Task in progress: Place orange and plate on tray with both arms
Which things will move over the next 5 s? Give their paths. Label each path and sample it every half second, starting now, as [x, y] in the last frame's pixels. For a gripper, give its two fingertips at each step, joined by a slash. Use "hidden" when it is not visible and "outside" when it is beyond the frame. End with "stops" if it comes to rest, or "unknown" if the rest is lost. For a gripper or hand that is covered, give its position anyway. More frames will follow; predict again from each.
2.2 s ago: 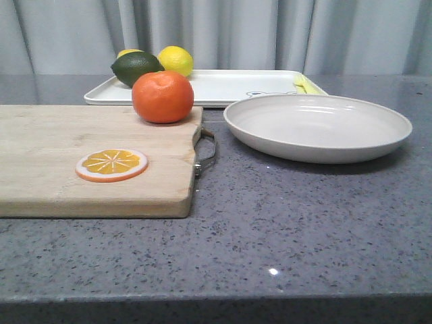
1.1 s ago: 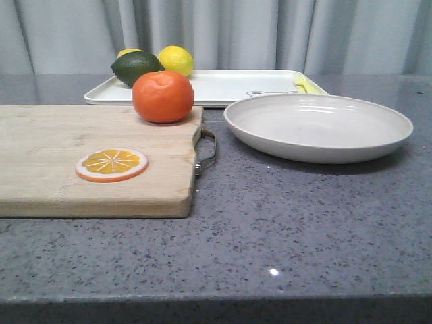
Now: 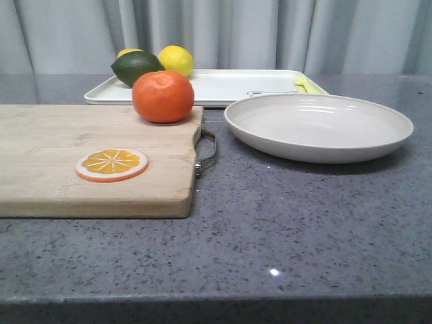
whole orange: [163, 97] [163, 97] [163, 97] [163, 97] [163, 97] [163, 97] [163, 97] [164, 83] [166, 70] [275, 28] [301, 94]
robot's left gripper: outside outside outside outside [145, 39]/[185, 31] [150, 79]/[188, 79] [149, 88]/[185, 93] [153, 108]/[183, 113] [159, 95]/[186, 97] [264, 32]/[299, 32] [302, 96]/[339, 104]

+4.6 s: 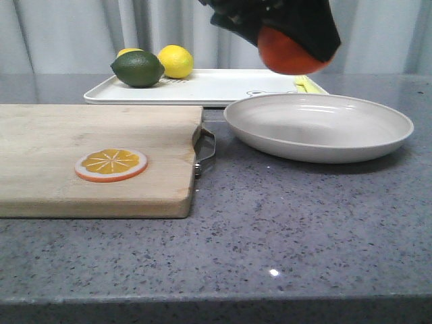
whole orange: [296, 43] [302, 107] [304, 114] stops
robot's left gripper: [284, 45]/[321, 47] [302, 107]/[338, 116] [302, 118]/[338, 127] [299, 115]/[345, 128] [289, 26]/[339, 28] outside outside outside stops
robot's right gripper: outside outside outside outside outside outside outside outside [373, 73]/[418, 84] [359, 119]/[402, 127] [371, 127]/[388, 131]

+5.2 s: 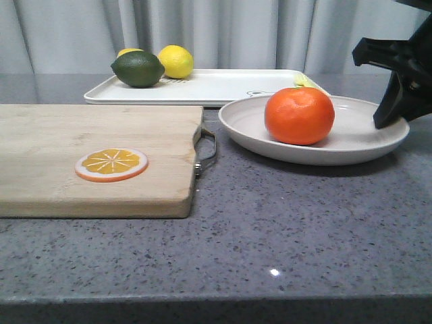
whole orange: [299, 116] [280, 70] [244, 18] [221, 51] [219, 60] [217, 67] [215, 74] stops
round white plate: [314, 130] [297, 82] [255, 29] [230, 59] [228, 68] [227, 75] [225, 82] stops
robot's right gripper: [374, 123]/[379, 124] [361, 76]/[364, 77] [315, 24]/[318, 26] [279, 58]/[281, 59] [274, 83]/[276, 84] [274, 83]/[276, 84] [269, 80]/[279, 86] [275, 28]/[295, 39] outside outside outside

